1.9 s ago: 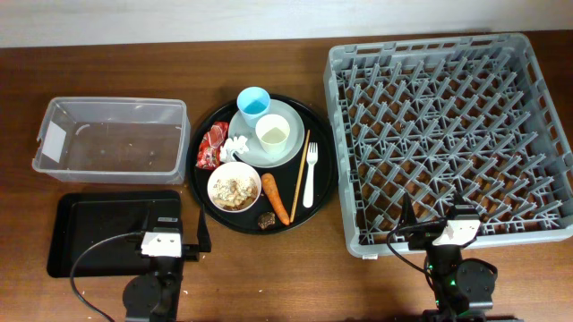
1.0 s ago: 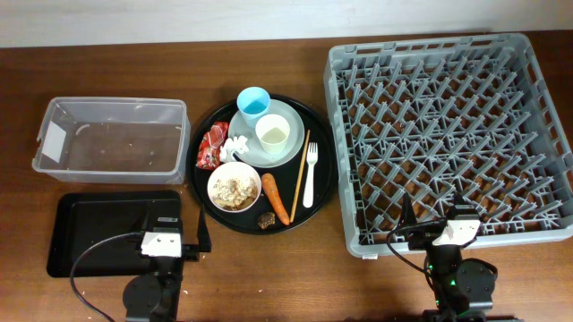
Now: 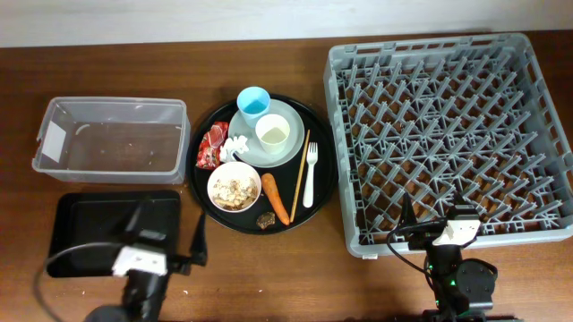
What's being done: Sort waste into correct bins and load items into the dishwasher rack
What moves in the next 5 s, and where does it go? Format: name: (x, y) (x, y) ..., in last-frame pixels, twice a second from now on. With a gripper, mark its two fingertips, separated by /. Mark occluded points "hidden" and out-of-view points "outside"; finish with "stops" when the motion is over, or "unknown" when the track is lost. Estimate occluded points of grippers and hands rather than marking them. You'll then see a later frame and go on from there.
crumpled white napkin: (234, 148) (234, 148) (234, 149) (233, 150) (162, 140) (98, 152) (81, 161) (77, 156) stops
blue cup: (253, 106) (253, 106) (255, 106) (263, 110) stops
robot's left gripper: (145, 196)/(202, 208) (189, 128)/(225, 136) (221, 135)/(245, 137) (233, 149)/(236, 149) (191, 112)/(191, 112) (78, 136)/(78, 136) (84, 167)/(84, 167) (81, 109)/(96, 102) (214, 134)/(229, 135) (204, 139)/(223, 141) (201, 145)/(226, 146)

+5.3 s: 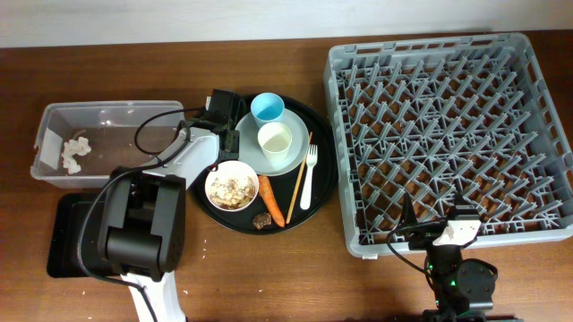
pale pink bowl: (232, 186) (232, 186) (232, 186) (232, 186) (232, 186) (232, 186) (230, 186) (223, 186) (216, 183) (216, 182) (208, 185)
rice and food scraps: (232, 191) (232, 191) (232, 191) (232, 191) (232, 191) (232, 191) (231, 191) (224, 191) (217, 189) (217, 188) (209, 191)
robot's left gripper: (212, 146)/(218, 146) (186, 101)/(186, 101) (123, 141)/(125, 140) (133, 122)/(176, 107) (259, 168)/(259, 168) (254, 174)/(263, 174) (252, 181)/(260, 181) (237, 178)/(245, 179) (231, 178)/(247, 176) (237, 180)/(244, 178) (240, 179)/(240, 179)

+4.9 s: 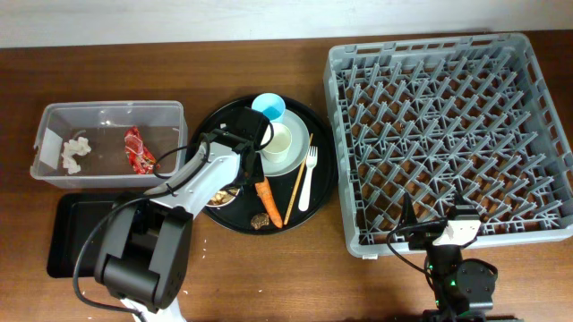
pale pink bowl: (216, 182) (177, 200) (139, 219) (100, 237) (103, 228) (106, 219) (106, 212) (104, 209) (101, 206) stops
rice and food scraps: (217, 187) (177, 205) (137, 223) (97, 241) (100, 238) (104, 235) (106, 236) (109, 241) stops
robot's left gripper: (240, 179)/(240, 179) (236, 174)/(236, 174) (147, 189)/(147, 189) (121, 214)/(121, 214) (114, 203)/(114, 203) (111, 203)/(111, 203) (95, 206)/(95, 206) (101, 201)/(101, 201) stops

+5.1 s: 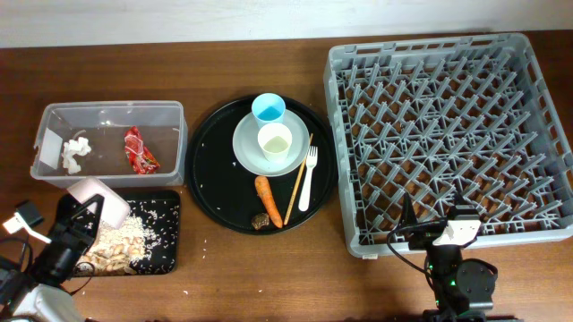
pale pink bowl: (98, 203) (141, 196) (184, 189) (218, 183) (221, 183) stops
robot's left gripper: (102, 197)/(102, 197) (167, 149)/(167, 149) (243, 176)/(243, 176) (237, 184)/(247, 184) (241, 180)/(241, 180) (235, 215)/(235, 215) (238, 228)/(238, 228) (244, 171)/(251, 172) (235, 138)/(269, 140) (243, 139)/(270, 136) (256, 148)/(273, 146)
robot's right gripper: (408, 194)/(455, 194) (408, 194)/(455, 194) (408, 194)/(455, 194) (408, 194)/(455, 194) (408, 194)/(455, 194) (408, 194)/(455, 194) (408, 194)/(455, 194) (408, 194)/(455, 194) (405, 194)/(451, 192) (431, 147)/(485, 148) (402, 154)/(449, 155)

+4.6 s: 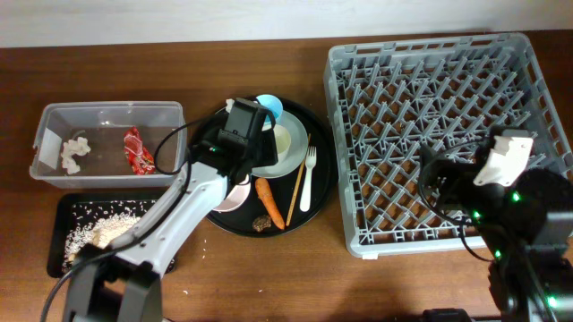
white cup: (273, 143) (274, 144) (248, 123) (266, 125) (297, 136) (307, 139) (318, 141) (344, 106) (427, 78) (391, 152) (384, 160)
robot's left gripper: (248, 145)/(271, 142) (258, 148)/(271, 146) (236, 118)/(236, 118) (252, 115)/(252, 115) (295, 134)/(295, 134) (306, 137)/(306, 137) (306, 139)/(307, 141) (262, 114)/(266, 115) (250, 118)/(254, 118) (223, 131)/(229, 130) (222, 131)/(227, 130)
robot's right gripper: (422, 148)/(474, 150) (402, 154)/(449, 155) (393, 153)/(438, 147) (341, 172)/(336, 135) (326, 182)/(315, 135) (323, 180)/(313, 137) (319, 163)/(314, 135) (319, 129)/(321, 108) (416, 87)/(441, 92) (384, 150)/(408, 150) (373, 162)/(396, 162)

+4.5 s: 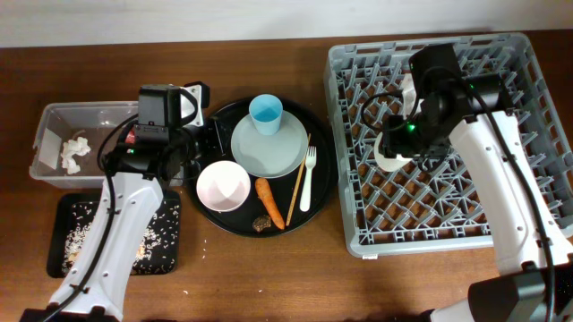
white cup: (391, 152) (384, 160) (377, 167) (371, 174) stops
blue cup: (266, 114) (266, 114) (266, 114) (266, 114) (268, 116) (269, 117) (251, 110) (291, 119) (289, 115) (316, 111) (344, 108)
robot's left gripper: (223, 131)/(229, 130) (222, 131)/(227, 130) (220, 131)/(228, 130) (218, 98)/(235, 96) (247, 115)/(265, 113) (255, 116)/(255, 116) (233, 104)/(233, 104) (273, 109)/(273, 109) (273, 108)/(273, 109) (274, 112)/(274, 113) (253, 115)/(255, 115)
robot's right gripper: (384, 150)/(408, 150) (373, 162)/(396, 162) (366, 173)/(395, 173) (370, 136)/(415, 135) (371, 142)/(417, 142) (373, 144)/(419, 143) (318, 136)/(324, 114) (304, 141)/(302, 115) (304, 129)/(302, 114) (317, 115)/(314, 100) (339, 87)/(349, 79)

